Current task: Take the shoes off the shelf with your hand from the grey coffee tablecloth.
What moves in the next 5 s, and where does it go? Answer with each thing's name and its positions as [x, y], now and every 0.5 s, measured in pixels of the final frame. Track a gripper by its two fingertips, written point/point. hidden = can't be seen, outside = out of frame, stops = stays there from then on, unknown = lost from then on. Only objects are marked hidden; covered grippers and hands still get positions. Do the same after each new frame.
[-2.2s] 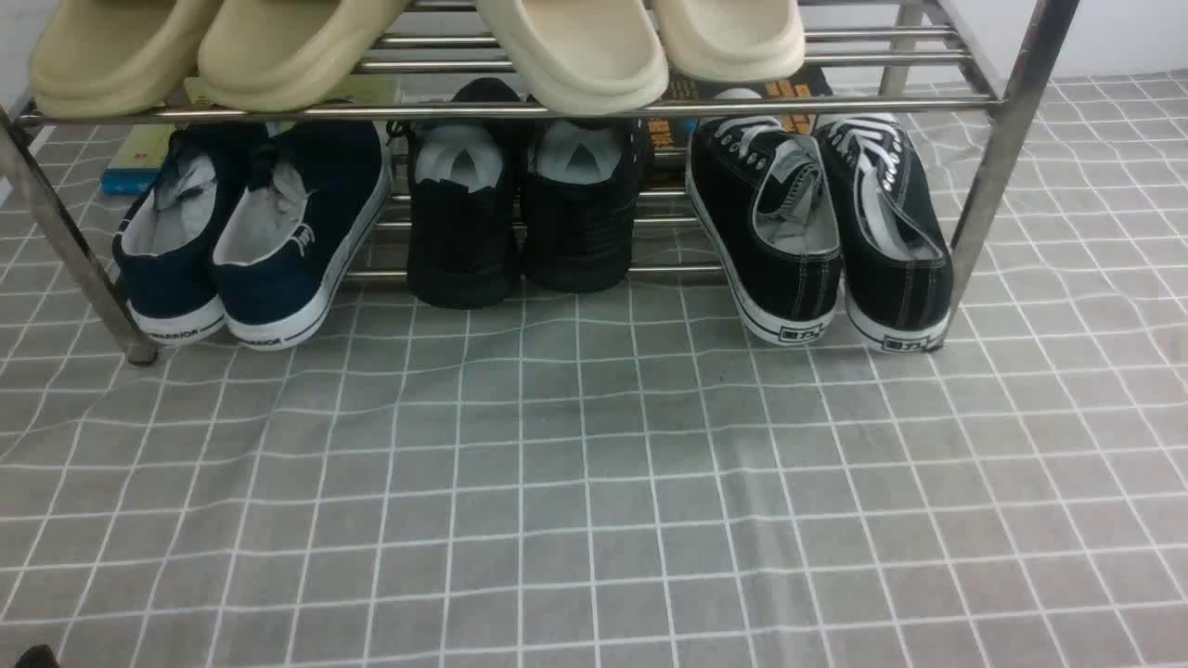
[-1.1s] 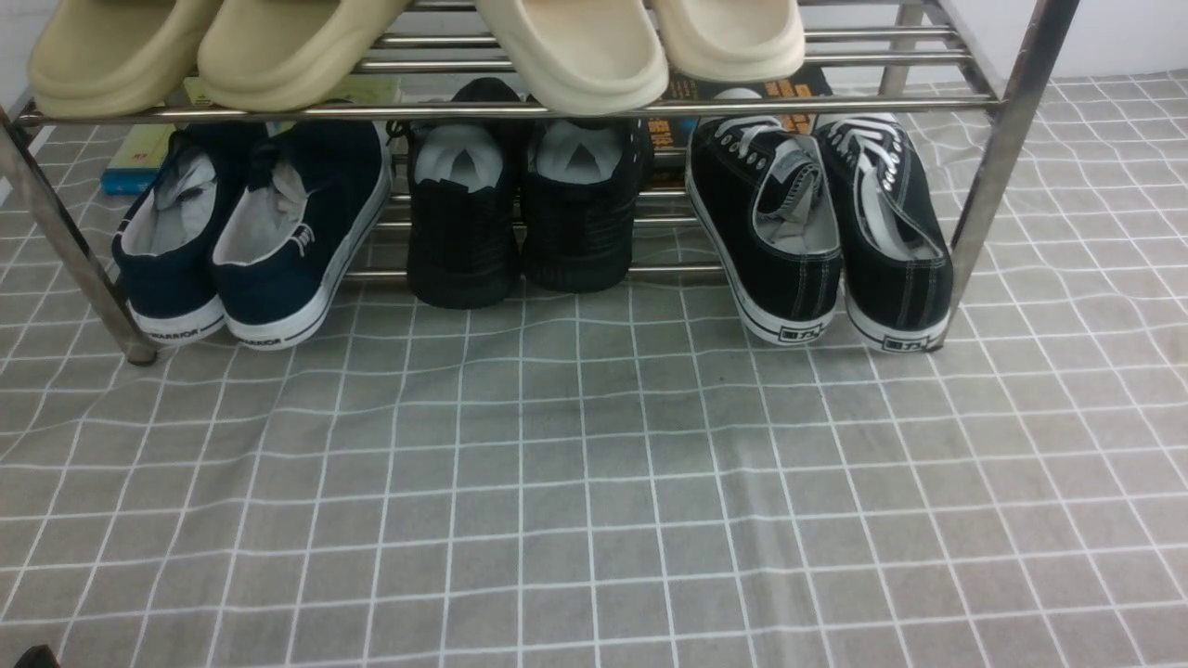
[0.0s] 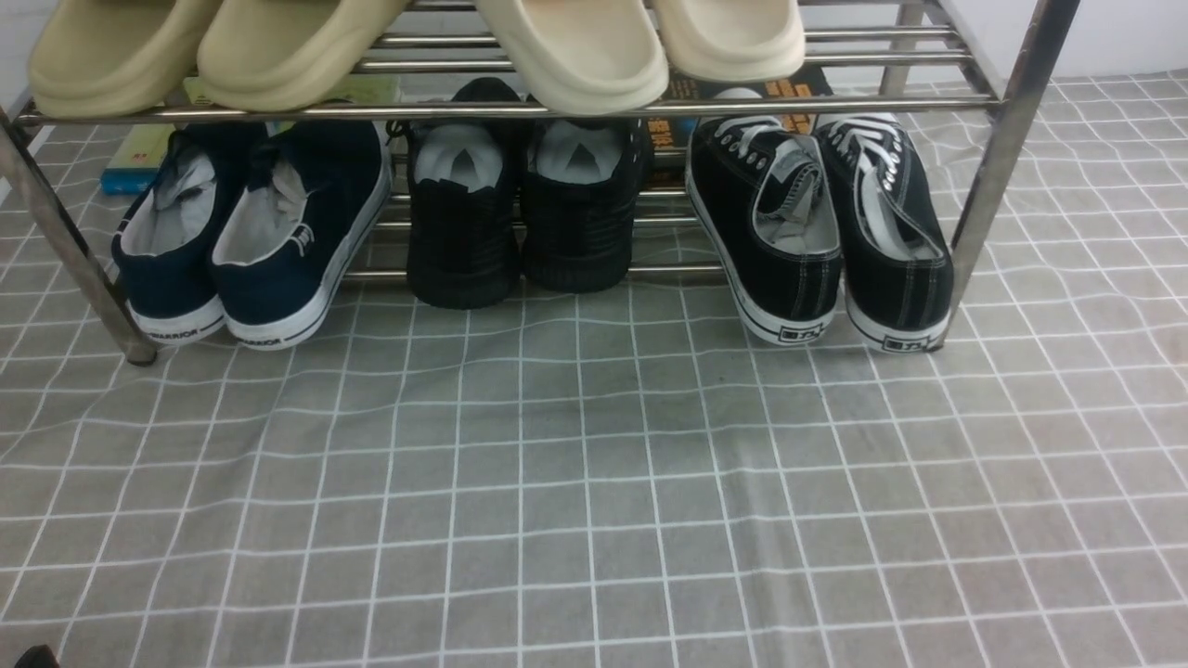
black canvas sneaker with white laces: [765, 223] [765, 223] [765, 223] [775, 236] [792, 274] [779, 437] [758, 451] [742, 453] [730, 460] stops
black canvas sneaker with white laces: [884, 230] [884, 230] [884, 230] [884, 230] [884, 230] [884, 230] [884, 230] [884, 230] [884, 231] [897, 263] [912, 376]
robot's right gripper: outside [970, 360]/[1003, 362] [753, 243]/[804, 219] [749, 297]/[772, 280] [781, 329]/[784, 327] [760, 558]/[764, 555] [721, 522]/[730, 516] [749, 423]/[801, 386] [854, 272]/[910, 251] [865, 294]/[884, 285] [935, 463]/[939, 461]

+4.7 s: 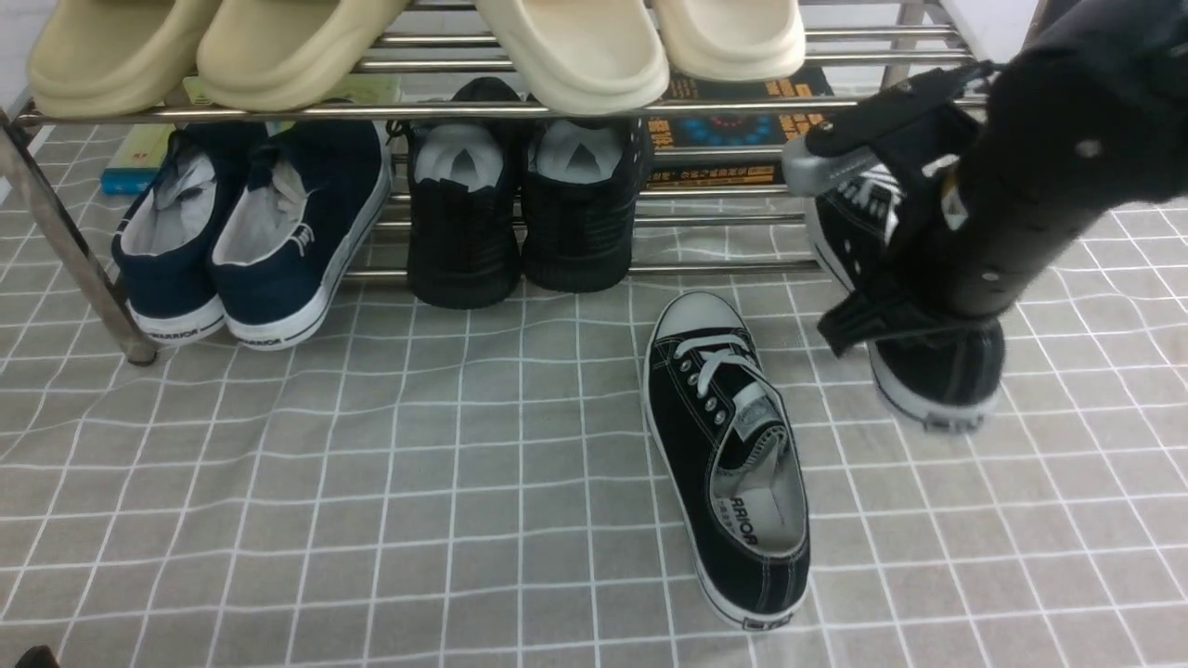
black canvas sneaker with white laces: [904, 284] [917, 438] [872, 416] [871, 426] [869, 437] [867, 447] stops
robot's right gripper: [905, 337]/[909, 335] [910, 483]/[913, 481] [878, 462]/[882, 460] [908, 398]/[956, 366] outside outside [1107, 382]/[1109, 379] [1096, 407]/[1101, 404] outside outside outside

